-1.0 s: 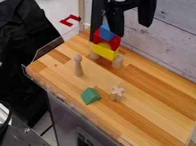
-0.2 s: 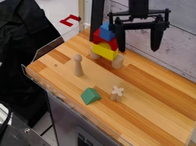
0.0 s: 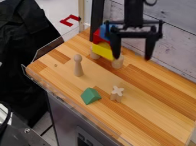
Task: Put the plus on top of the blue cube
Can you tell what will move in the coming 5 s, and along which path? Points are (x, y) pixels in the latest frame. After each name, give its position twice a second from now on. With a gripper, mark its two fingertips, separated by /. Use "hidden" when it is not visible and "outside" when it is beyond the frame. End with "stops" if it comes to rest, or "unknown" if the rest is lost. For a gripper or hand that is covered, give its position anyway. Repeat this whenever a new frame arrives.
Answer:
wooden plus-shaped block: (117, 94) (117, 94) (117, 94) (117, 94) (117, 94) (120, 95) (122, 85) (125, 45) (125, 11) (119, 9) (113, 14)
black robot gripper: (117, 59)/(147, 60) (108, 74)/(136, 79) (111, 88)/(138, 93) (101, 92)/(128, 96) (105, 95)/(131, 99) (111, 99)/(131, 101) (113, 89)/(130, 91) (116, 49)/(134, 51) (116, 15)/(134, 15) (110, 12)/(127, 12) (105, 16)/(121, 16)

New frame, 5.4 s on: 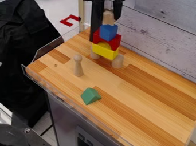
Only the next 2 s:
wooden plus-shaped block: (108, 18) (108, 23) (108, 25) (109, 23) (109, 22)
black robot gripper: (100, 20)/(116, 20) (100, 25)/(116, 25) (99, 27)/(117, 27) (98, 25)/(119, 25) (96, 22)/(122, 23)

